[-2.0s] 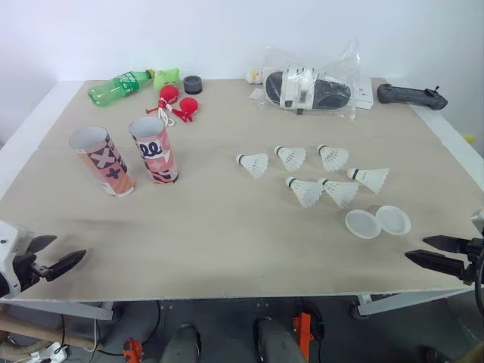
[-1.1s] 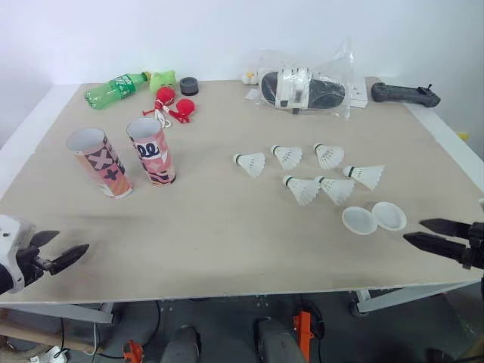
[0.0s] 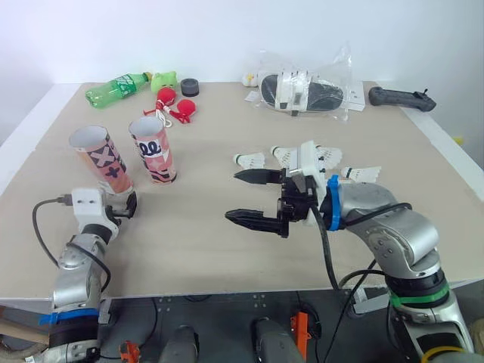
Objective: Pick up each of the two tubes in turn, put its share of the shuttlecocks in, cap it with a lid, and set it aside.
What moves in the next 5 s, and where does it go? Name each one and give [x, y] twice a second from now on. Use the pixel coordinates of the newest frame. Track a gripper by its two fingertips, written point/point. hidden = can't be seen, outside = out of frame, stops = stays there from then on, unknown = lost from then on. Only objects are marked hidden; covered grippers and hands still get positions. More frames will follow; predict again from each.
pink tube with X pattern: [102, 161] [104, 160] [101, 159] [99, 161] [112, 177] [168, 195] [176, 197] [184, 199] [191, 200] stops
white shuttlecock: hidden hidden hidden hidden [302, 189] [303, 190] [303, 190] [302, 189] [297, 183] [276, 155] [242, 165]
left gripper: [101, 189]/[135, 191] [102, 180]/[135, 180] [101, 173]/[134, 172] [103, 176]/[133, 176] [116, 193]/[144, 204] [158, 210]/[171, 232] [164, 210]/[177, 232] [170, 211]/[182, 232] [175, 211]/[186, 232] stops
right gripper: [234, 176]/[225, 216] [231, 171]/[221, 209] [230, 166]/[217, 200] [234, 167]/[222, 201] [257, 176]/[249, 207] [288, 183]/[277, 208] [293, 184]/[279, 203] [297, 184]/[282, 197] [297, 181]/[282, 188] [277, 164]/[270, 168] [247, 175]/[243, 180]

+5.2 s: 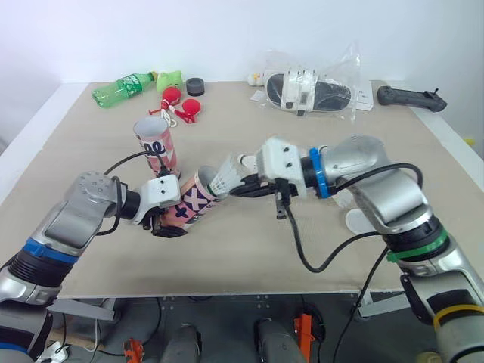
pink tube with looped lettering: [158, 149] [158, 149] [157, 149] [156, 150] [156, 150] [157, 150] [160, 149] [163, 149] [166, 150] stops
white shuttlecock: [255, 164] [255, 164] [255, 164] [254, 163] [252, 154] [237, 149] [217, 181] hidden hidden hidden hidden
white shuttlecock: [340, 191] hidden hidden [338, 191] [338, 191] [340, 191] hidden [344, 192] [346, 193] [349, 194] [324, 171]
white round plastic lid: [363, 222] [363, 222] [361, 222] [361, 222] [362, 222] [363, 223] [365, 224] [367, 225] [369, 226] [373, 227] [374, 228]
right gripper: [233, 187]/[229, 193] [223, 173]/[221, 208] [259, 157]/[240, 180] [250, 162]/[235, 173] [248, 157]/[244, 161] [240, 158]/[236, 164] [234, 168]/[225, 187] [294, 154]/[274, 183] [361, 189]/[332, 205] [357, 195]/[332, 205] [321, 176]/[307, 181]

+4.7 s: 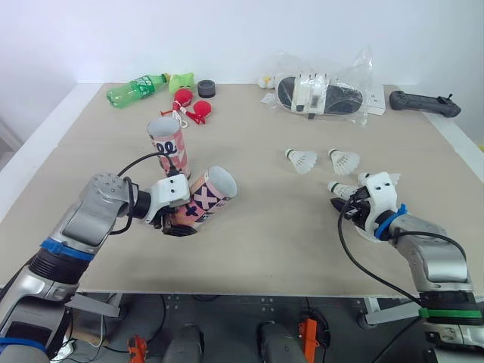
pink tube with X pattern: [203, 198] [203, 198] [204, 198] [206, 199] [207, 199] [206, 199] [205, 199] [218, 197] [260, 170] [249, 186] [242, 192]
pink tube with looped lettering: [169, 150] [169, 150] [169, 150] [169, 150] [169, 150] [169, 150] [168, 150] [173, 148] [158, 149] stops
white shuttlecock: [350, 194] [306, 156] [274, 150] [251, 167] [228, 183] hidden hidden [234, 185] [266, 148] [252, 164] [243, 172]
left gripper: [186, 209]/[197, 231] [186, 209]/[197, 231] [187, 209]/[198, 231] [187, 209]/[199, 231] [188, 209]/[199, 231] [188, 209]/[200, 231] [187, 209]/[198, 231] [200, 208]/[211, 229] [254, 189]/[267, 207] [248, 201]/[264, 218] [240, 204]/[258, 220]
right gripper: [352, 192]/[330, 200] [301, 165]/[291, 169] [271, 156]/[267, 160] [255, 160]/[253, 164] [238, 164]/[238, 169] [213, 189]/[213, 194] [214, 180]/[216, 185] [278, 145]/[274, 181] [352, 183]/[350, 215] [364, 187]/[366, 217] [362, 199]/[366, 226]

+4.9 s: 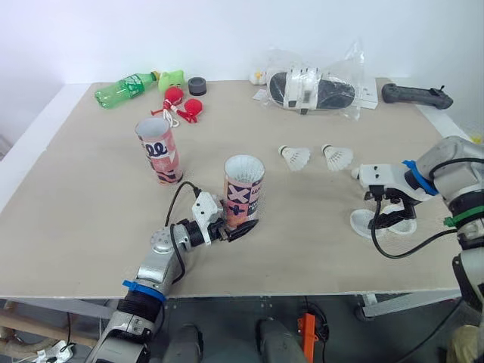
white round plastic lid: [368, 224] [362, 222] [327, 188] [289, 159] [248, 152] [247, 161] [247, 171] [247, 174] [247, 177] stops
right gripper: [364, 199]/[368, 227] [357, 202]/[360, 225] [322, 170]/[323, 183] [284, 141]/[282, 148] [242, 133]/[241, 141] [240, 143]/[240, 150] [239, 152]/[240, 159] [238, 156]/[240, 164] [235, 154]/[244, 171] [225, 130]/[234, 152] [227, 151]/[233, 165]

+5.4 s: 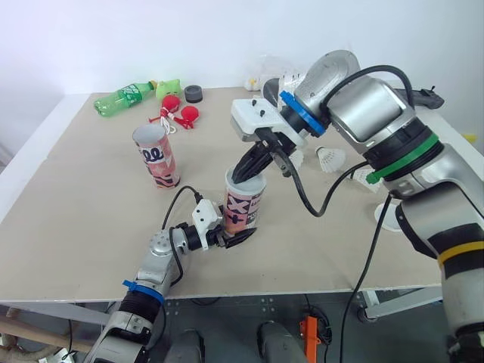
pink tube with X pattern: [243, 200] [241, 202] [240, 203] [241, 203] [240, 203] [238, 204] [236, 206] [233, 207] [227, 206] [247, 190] [375, 110]
white round plastic lid: [246, 180] [244, 181] [242, 183] [244, 183] [242, 182] [239, 184] [237, 186] [233, 187] [226, 187] [251, 169] [399, 82]
left gripper: [240, 211]/[257, 228] [238, 213]/[256, 229] [236, 213]/[253, 230] [238, 214]/[256, 231] [237, 214]/[255, 231] [229, 215]/[245, 236] [220, 216]/[235, 241] [209, 217]/[224, 244] [196, 220]/[212, 245] [193, 216]/[210, 241] [231, 190]/[249, 216]
right gripper: [231, 178]/[234, 183] [233, 181]/[236, 187] [231, 183]/[234, 188] [228, 175]/[234, 190] [249, 154]/[251, 183] [249, 176]/[247, 206] [250, 199]/[244, 228] [246, 212]/[237, 241] [236, 212]/[226, 238] [251, 199]/[238, 219] [365, 133]/[337, 140]

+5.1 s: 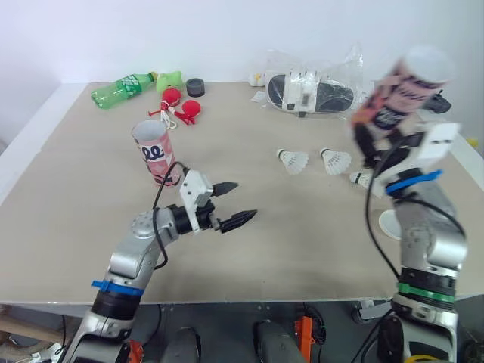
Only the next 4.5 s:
pink tube with X pattern: [401, 95] [457, 168] [465, 191] [467, 191] [469, 189] [474, 193] [474, 196] [472, 196] stops
white round plastic lid: [429, 64] [479, 139] hidden hidden hidden hidden hidden hidden hidden hidden
left gripper: [238, 185]/[257, 211] [266, 169]/[286, 197] [270, 169]/[290, 198] [244, 175]/[266, 199] [212, 181]/[237, 201] [164, 193]/[195, 201] [150, 188]/[182, 191] [151, 177]/[182, 179] [152, 168]/[183, 168] [155, 165]/[184, 166]
right gripper: [387, 119]/[357, 124] [442, 182]/[416, 189] [450, 198]/[423, 205] [407, 190]/[383, 203] [352, 179]/[333, 200] [286, 176]/[275, 206] [256, 179]/[248, 212] [245, 179]/[238, 213] stops

